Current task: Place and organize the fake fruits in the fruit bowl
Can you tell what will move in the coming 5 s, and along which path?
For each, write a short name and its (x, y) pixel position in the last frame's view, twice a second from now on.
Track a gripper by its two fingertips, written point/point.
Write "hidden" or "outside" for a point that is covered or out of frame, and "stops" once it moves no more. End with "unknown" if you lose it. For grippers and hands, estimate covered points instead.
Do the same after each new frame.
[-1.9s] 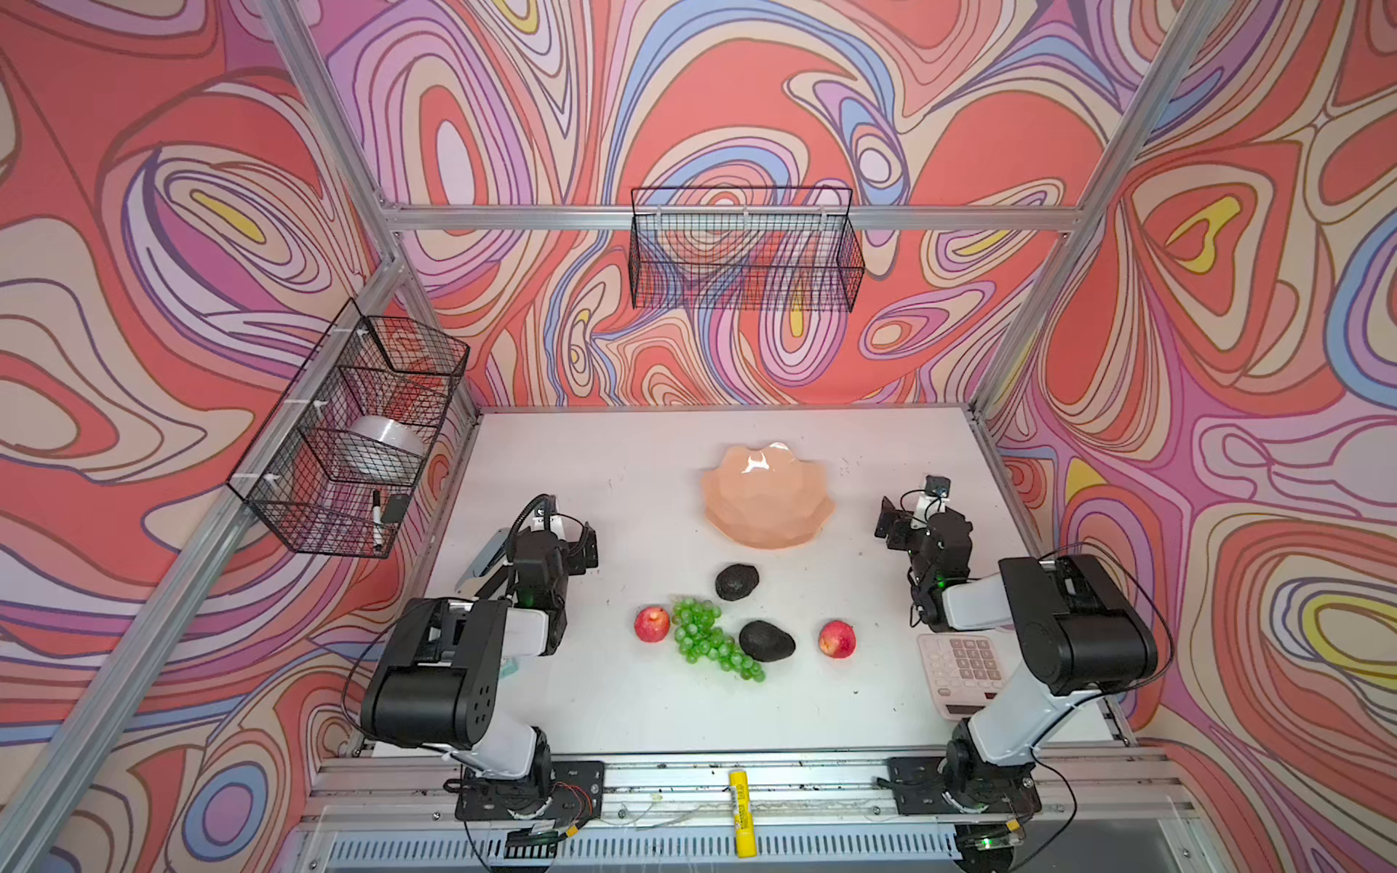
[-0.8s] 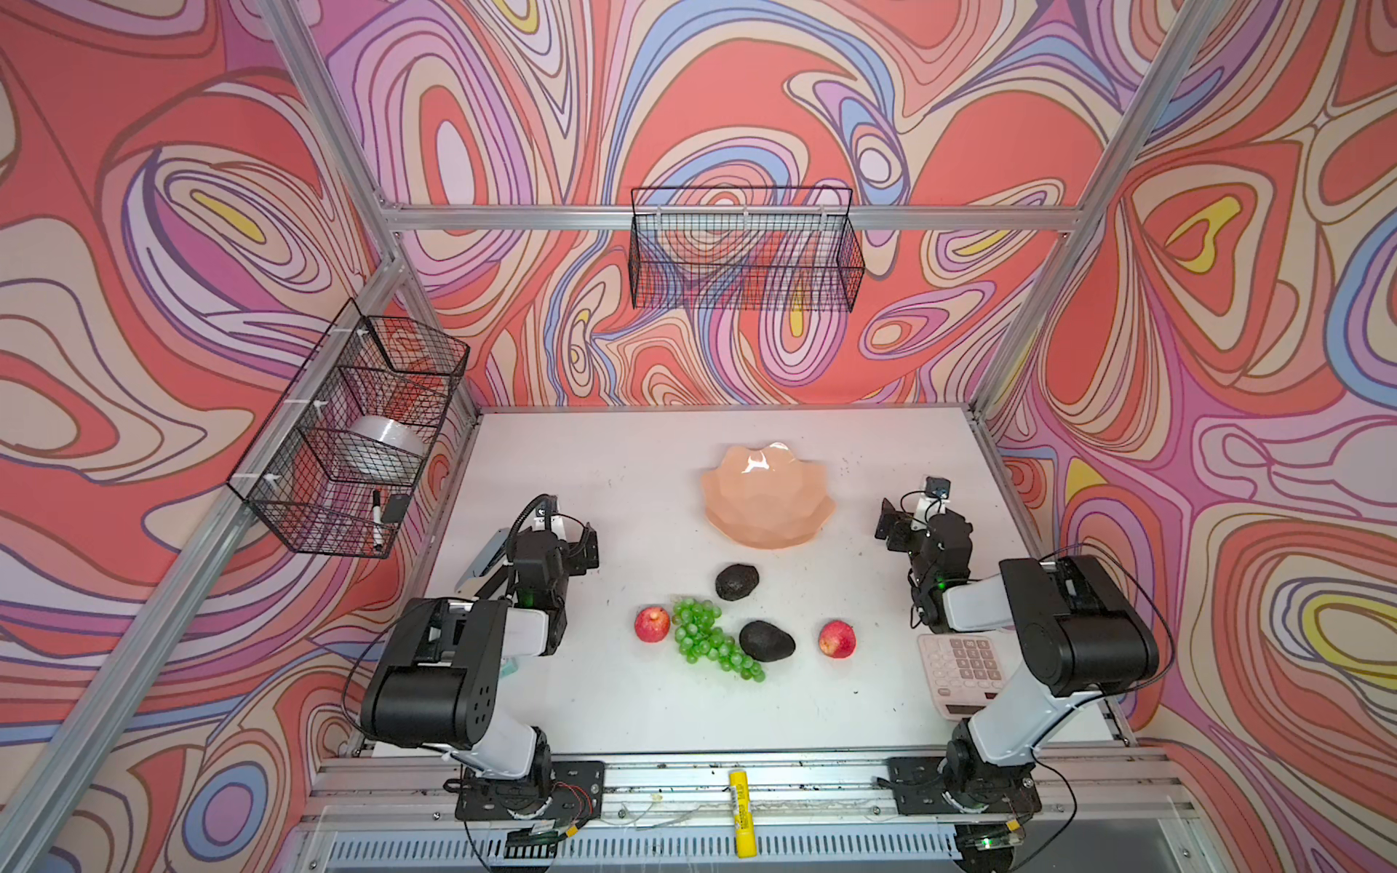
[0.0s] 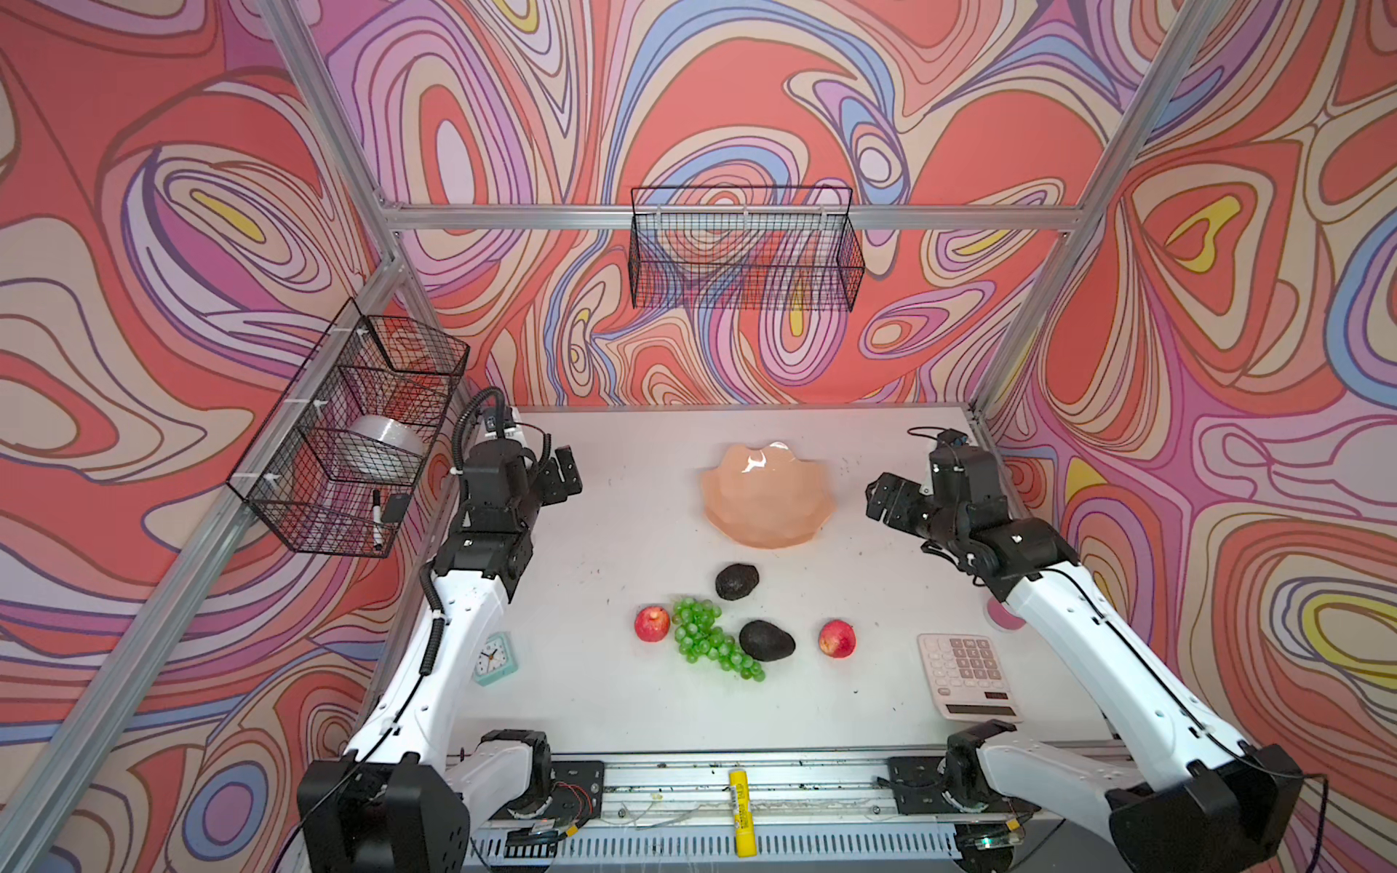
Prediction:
red apple: (836, 637) (836, 637) (836, 637) hidden hidden hidden hidden (755, 491) stops
robot's left gripper: (510, 462)/(568, 450) (518, 461)/(575, 449) (520, 460)/(576, 449) (520, 460)/(577, 449) (519, 460)/(575, 449) (530, 489)/(584, 475) (577, 603)/(630, 594) (590, 635)/(642, 623) (610, 637)/(661, 627) (622, 634)/(667, 625) (623, 633)/(663, 625)
robot's right gripper: (869, 489)/(919, 507) (836, 612)/(891, 638) (809, 629)/(856, 653) (816, 637)/(850, 653) (806, 552)/(834, 559) (760, 478)/(784, 478) (755, 487)/(778, 486) (749, 490)/(778, 488) (754, 473)/(792, 472) (800, 432)/(849, 437) (813, 433)/(864, 438)

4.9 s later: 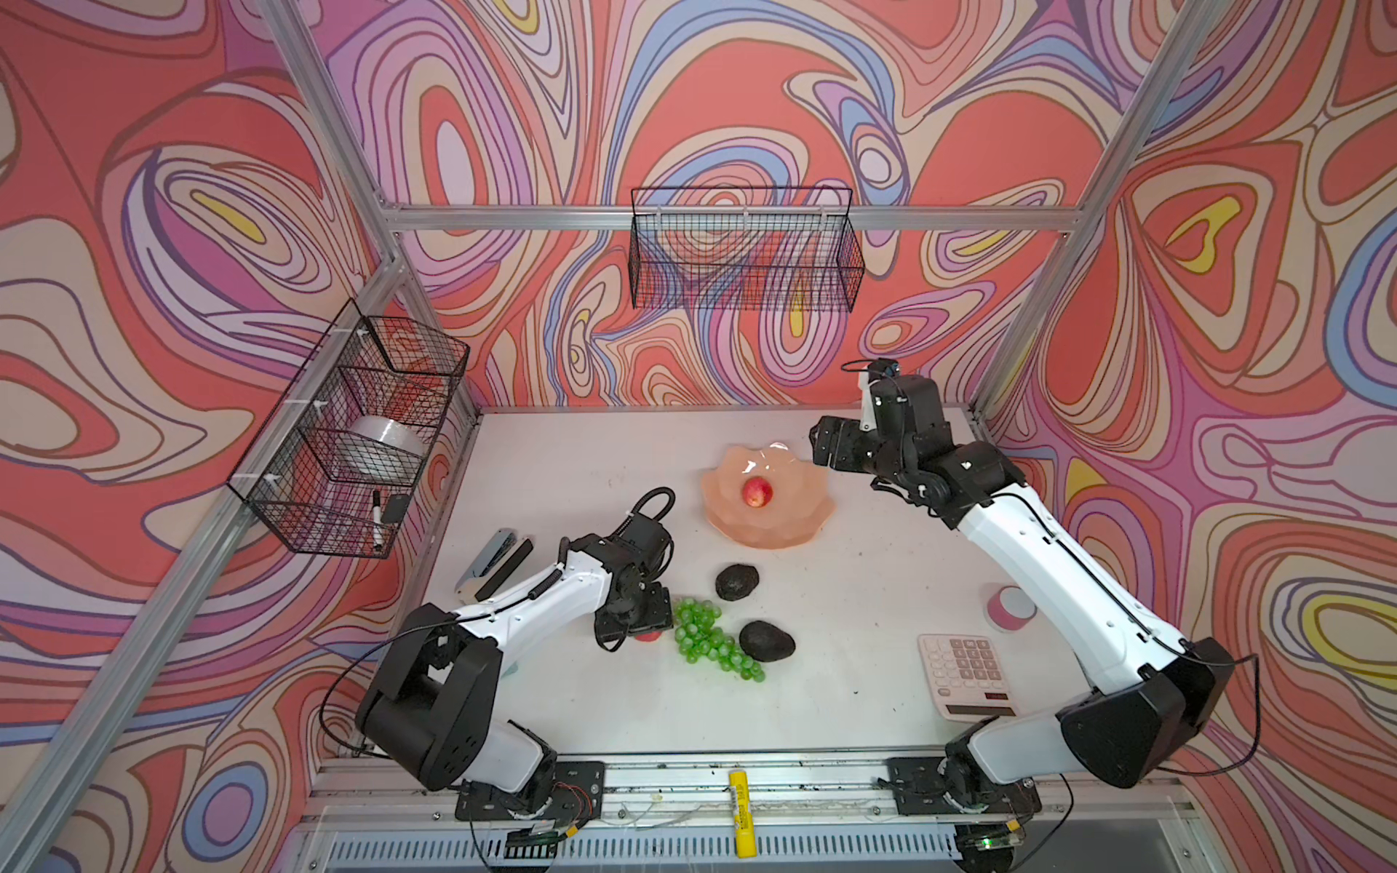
red apple: (646, 624) (641, 624) hidden hidden (745, 505) hidden (755, 489) stops
large dark avocado: (766, 639) (766, 639) (766, 639) (766, 639) (766, 639) (766, 639) (766, 639) (766, 639) (773, 636) (775, 633) (790, 595)
robot's left gripper: (623, 633)/(664, 625) (632, 631)/(657, 626) (676, 511)/(702, 507) (718, 501)/(741, 498) (738, 515)/(761, 511) (738, 519)/(773, 512) (684, 439)/(725, 424) (540, 435)/(600, 416) (512, 461)/(574, 440) (506, 467)/(569, 445) (503, 474)/(566, 452)
robot's right gripper: (812, 433)/(862, 438) (814, 439)/(865, 445) (819, 453)/(869, 458) (846, 492)/(898, 497) (845, 509)/(895, 514) (842, 514)/(892, 519) (783, 614)/(829, 600) (761, 650)/(805, 631) (754, 630)/(797, 613) (752, 632)/(785, 620) (770, 610)/(800, 602)

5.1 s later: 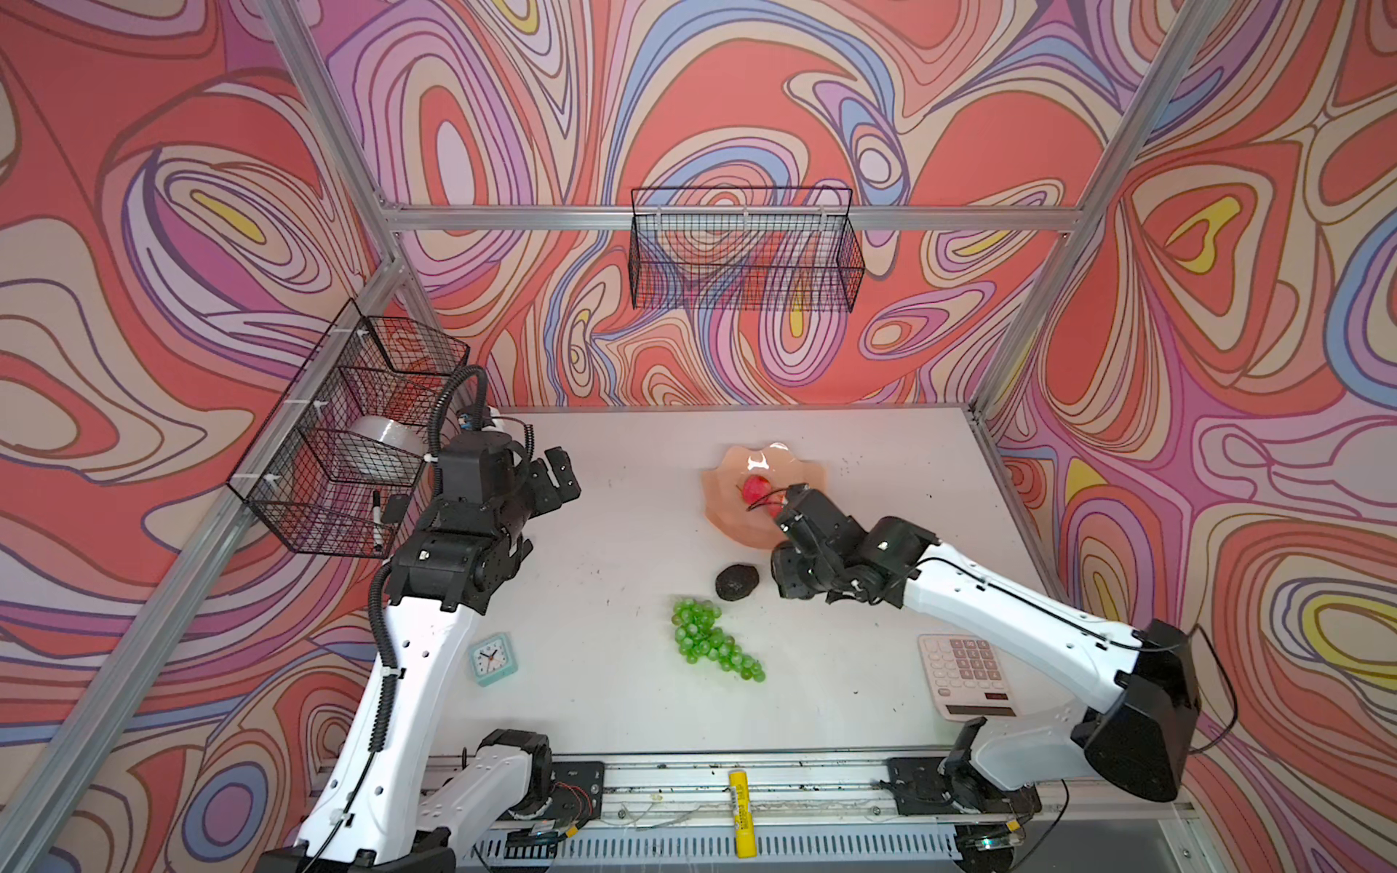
large dark avocado: (794, 583) (760, 522) (743, 507) (746, 510) (757, 511) stops
bunch of green grapes: (712, 639) (712, 639) (712, 639) (712, 639) (712, 639) (712, 639) (713, 643) (697, 651) (669, 612) (677, 602) (698, 541)
robot's left gripper: (503, 479)/(565, 457) (515, 508)/(573, 483) (525, 573)/(579, 545) (558, 613)/(605, 585) (624, 633)/(673, 616) (671, 649)/(723, 638) (683, 646)/(732, 634) (683, 644)/(704, 639) (667, 594)/(674, 592) (675, 574)/(679, 573) (703, 507)/(707, 506)
robot's right gripper: (776, 572)/(807, 566) (742, 494)/(771, 489) (724, 503)/(750, 497) (717, 509)/(745, 503) (722, 459)/(766, 454) (783, 477)/(834, 476) (795, 479)/(848, 479) (793, 480)/(844, 479) (785, 481)/(836, 480) (787, 480)/(838, 480) (795, 476)/(847, 477)

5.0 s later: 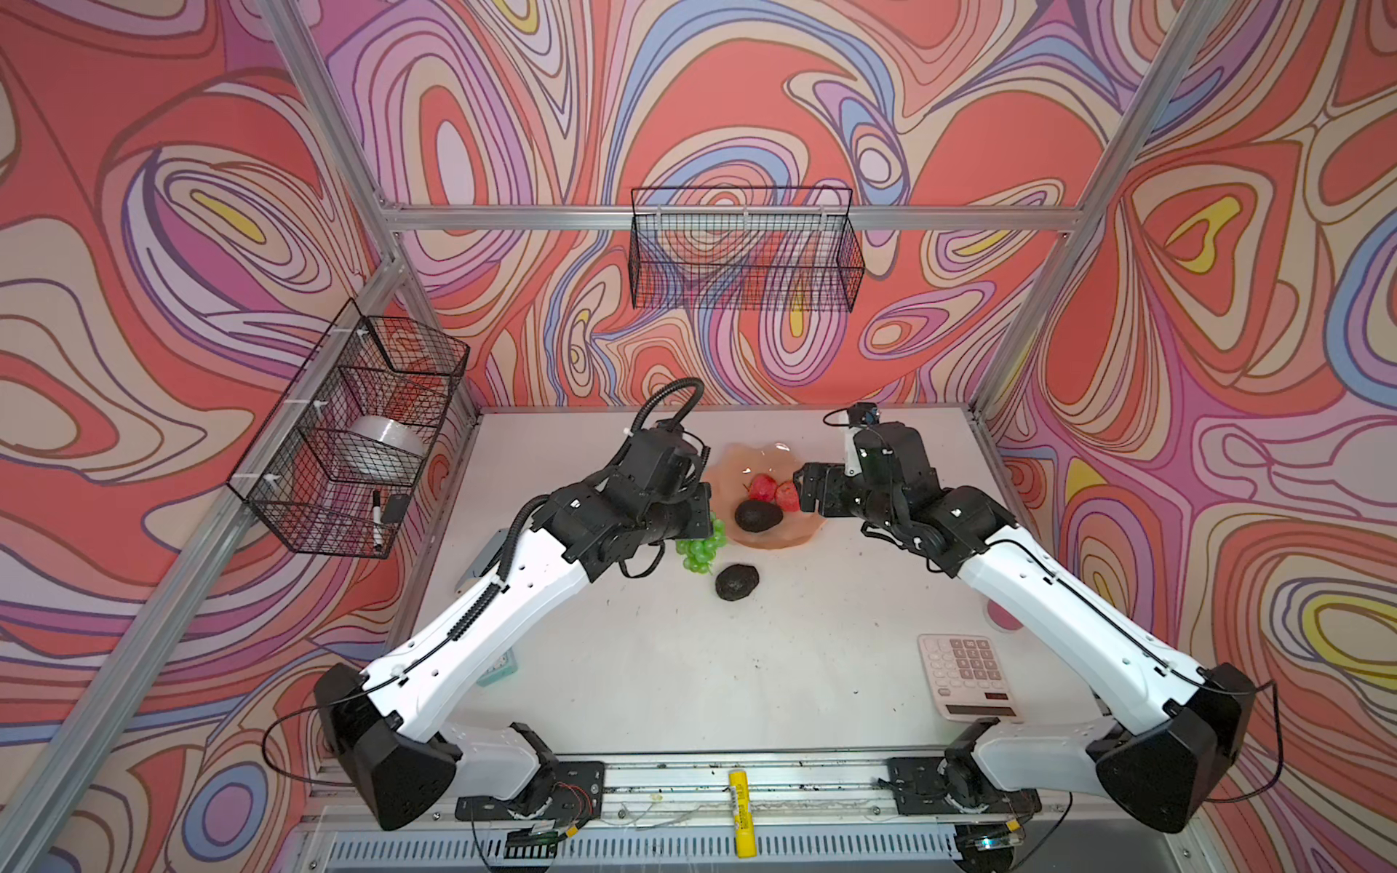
bunch of green grapes: (698, 541) (760, 495) (772, 517) (775, 522) (775, 522) (775, 522) (775, 522) (775, 522) hidden (775, 522) (775, 522)
robot's left gripper: (703, 507)/(707, 506) (749, 472)/(753, 472) (751, 485)/(776, 484) (720, 460)/(768, 456) (564, 440)/(620, 423) (515, 486)/(573, 464) (516, 504)/(575, 482) stops
robot's right gripper: (795, 476)/(847, 477) (826, 478)/(880, 482) (832, 491)/(886, 496) (813, 513)/(863, 517) (729, 579)/(779, 584) (704, 567)/(750, 583) (715, 575)/(760, 594) (722, 578)/(751, 588) (737, 588)/(762, 592) (751, 495)/(776, 498) (757, 494)/(779, 496)

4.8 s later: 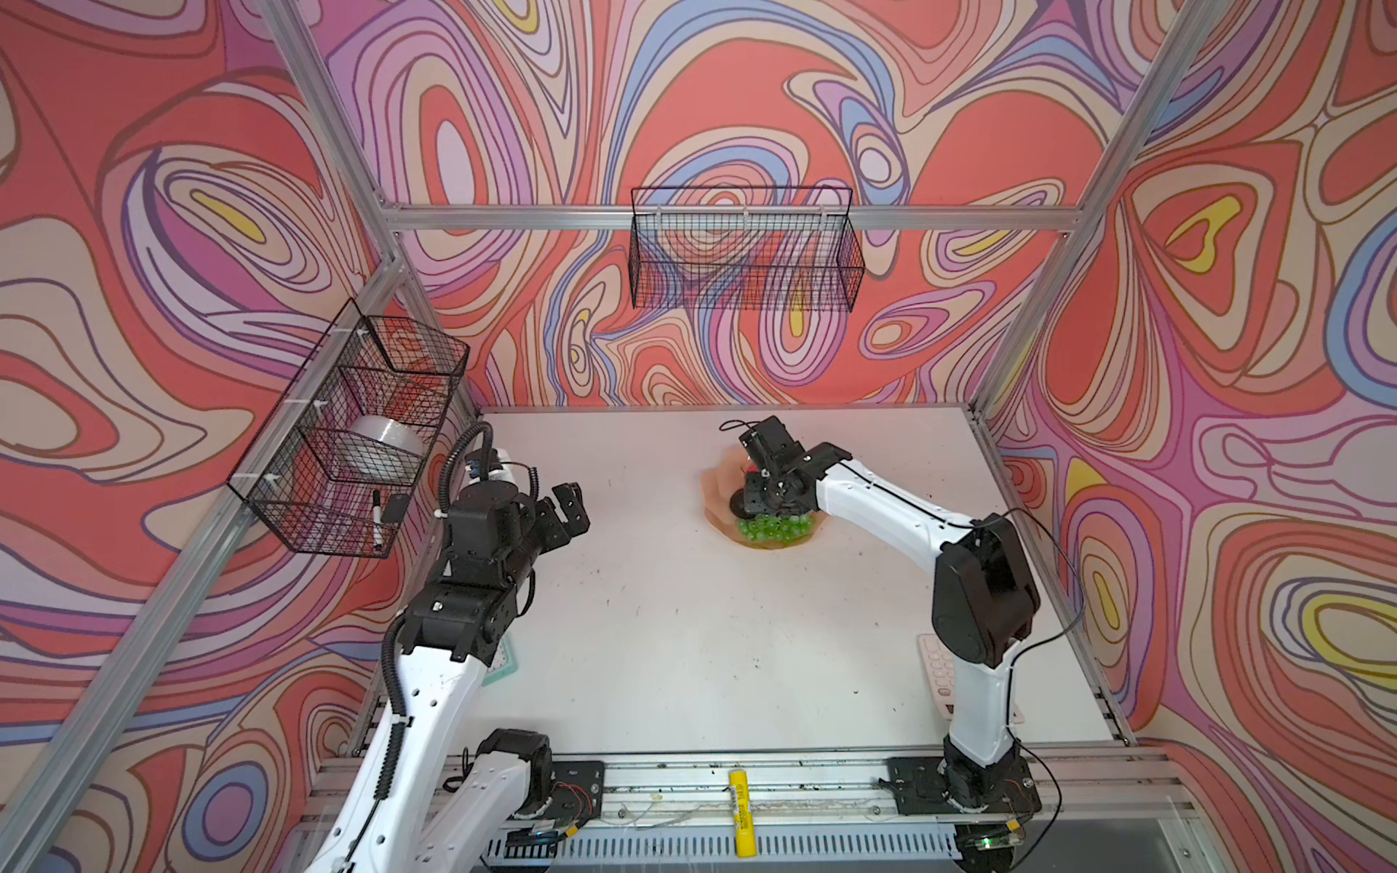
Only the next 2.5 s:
robot's left gripper: (518, 511)/(576, 488) (515, 511)/(573, 488) (512, 504)/(570, 481) (525, 518)/(586, 510) (521, 557)/(577, 550) (525, 546)/(579, 540)
robot's right gripper: (753, 498)/(776, 499) (749, 493)/(774, 494) (744, 474)/(792, 476) (857, 464)/(906, 472) (883, 502)/(933, 509) (873, 510)/(920, 511)

